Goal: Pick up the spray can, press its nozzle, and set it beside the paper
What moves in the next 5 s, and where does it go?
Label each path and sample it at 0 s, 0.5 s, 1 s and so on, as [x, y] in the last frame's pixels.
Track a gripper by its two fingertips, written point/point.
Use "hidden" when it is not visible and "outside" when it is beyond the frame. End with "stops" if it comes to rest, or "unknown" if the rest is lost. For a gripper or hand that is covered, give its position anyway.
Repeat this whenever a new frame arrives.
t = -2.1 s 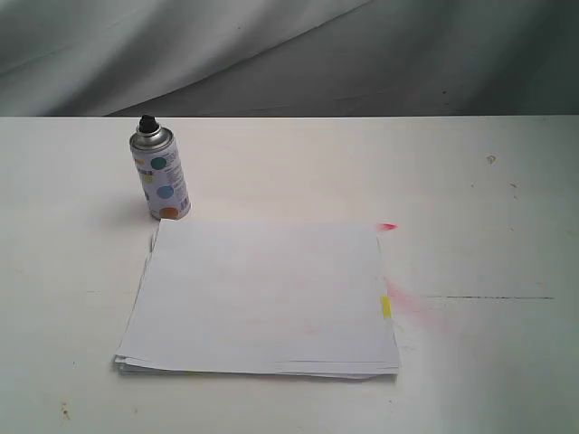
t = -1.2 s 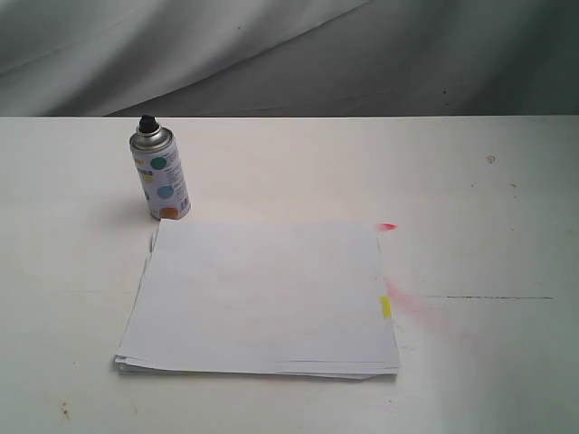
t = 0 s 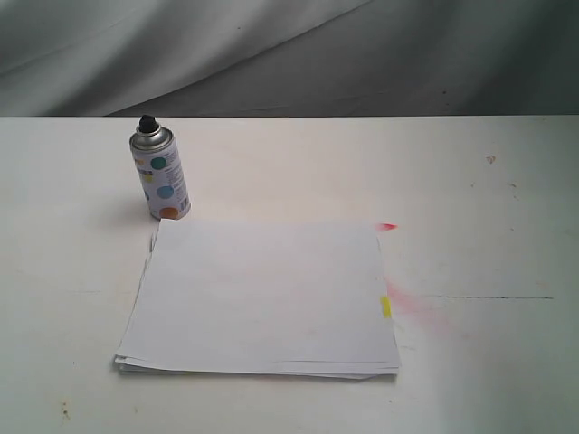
spray can with coloured dots: [160, 171] [160, 171] [160, 171] [160, 171] [160, 171] [160, 171] [160, 171] [160, 171] [160, 171] [156, 161] [143, 129]
left gripper: outside outside [82, 192]/[59, 173] [128, 215]/[103, 194] [145, 219]/[115, 213] [163, 207]/[110, 203] [175, 192]/[119, 186] [188, 183]/[135, 177] [193, 174]/[141, 169] [185, 164]/[139, 159] [173, 141]/[129, 130]

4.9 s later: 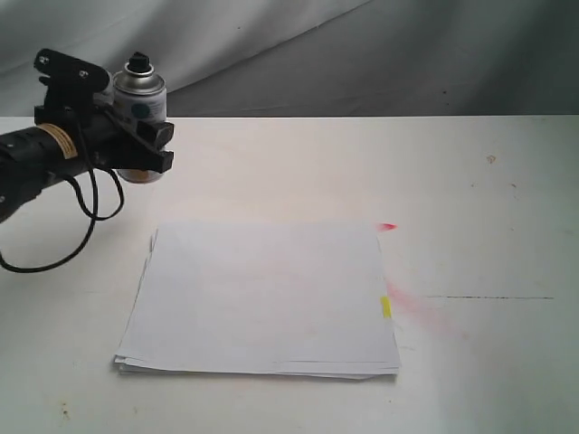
spray can with coloured dots: [140, 121] [157, 160] [173, 199] [172, 202] [181, 202] stops
left gripper: [171, 131]/[125, 124] [182, 179]/[144, 155] [193, 226]/[163, 185] [194, 229]/[163, 188] [203, 230]/[172, 187] stops

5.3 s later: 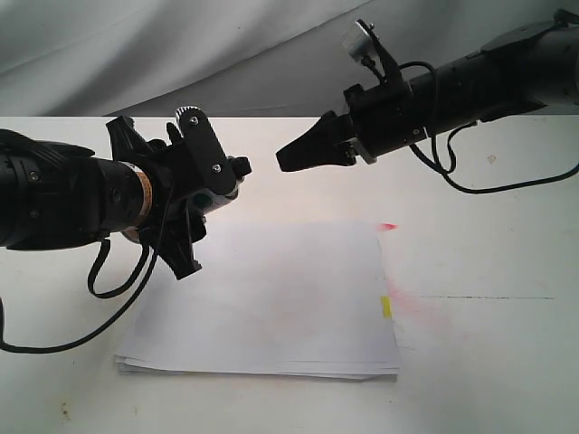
spray can with coloured dots: [181, 202] [181, 202] [175, 204] [175, 205] [174, 205] [170, 208] [165, 212] [163, 214] [166, 212] [170, 210] [167, 187]
left gripper: [203, 230]/[172, 187] [203, 230]/[172, 187] [200, 231]/[167, 190] [200, 232]/[167, 190] [199, 232]/[166, 191] [195, 235]/[162, 193] [191, 238]/[157, 197] [190, 239]/[155, 198] [194, 238]/[158, 197] [198, 236]/[162, 195] [197, 205]/[158, 170]
right gripper: [281, 167]/[278, 156] [275, 145]/[271, 133] [259, 154]/[254, 143] [256, 157]/[251, 146] [254, 160]/[248, 149] [244, 168]/[238, 157] [232, 177]/[226, 166] [235, 174]/[229, 164] [260, 154]/[255, 143] [286, 133]/[281, 122] [296, 126]/[291, 116]

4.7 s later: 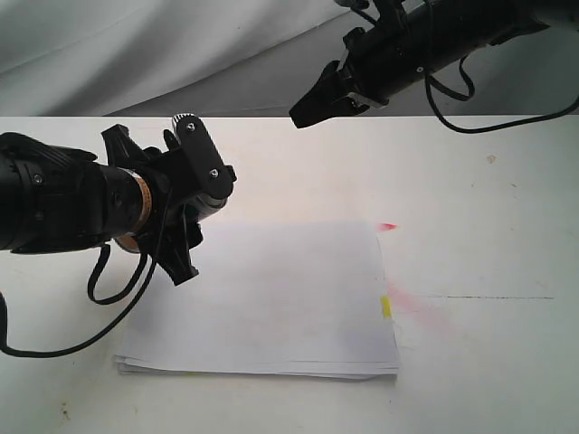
spray can with coloured dots: [171, 210] [165, 172] [90, 71] [100, 143] [92, 170] [101, 189] [105, 196] stops
left gripper: [199, 236]/[163, 194] [195, 184]/[156, 154] [126, 71]/[77, 66] [129, 142]/[84, 140] [122, 168]/[77, 165] [130, 186]/[85, 183] [133, 193]/[89, 190] [133, 193]/[89, 190] [138, 193]/[91, 190] [143, 184]/[80, 175] [110, 122]/[49, 109]

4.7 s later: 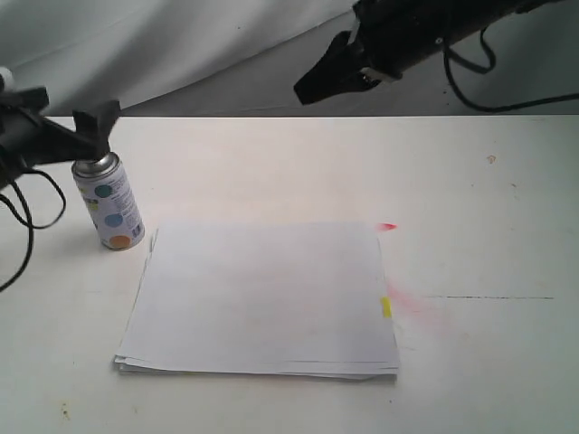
left gripper: [118, 108]/[44, 96] [103, 135]/[54, 121] [88, 163]/[64, 146] [80, 183]/[69, 164] [81, 192]/[70, 172] [86, 229]/[75, 210] [85, 281]/[76, 265] [72, 279]/[62, 264] stops
right gripper: [301, 101]/[296, 89] outside outside outside [569, 259]/[569, 254] outside [573, 307]/[573, 301] [573, 307]/[573, 301] [574, 307]/[574, 301] outside outside

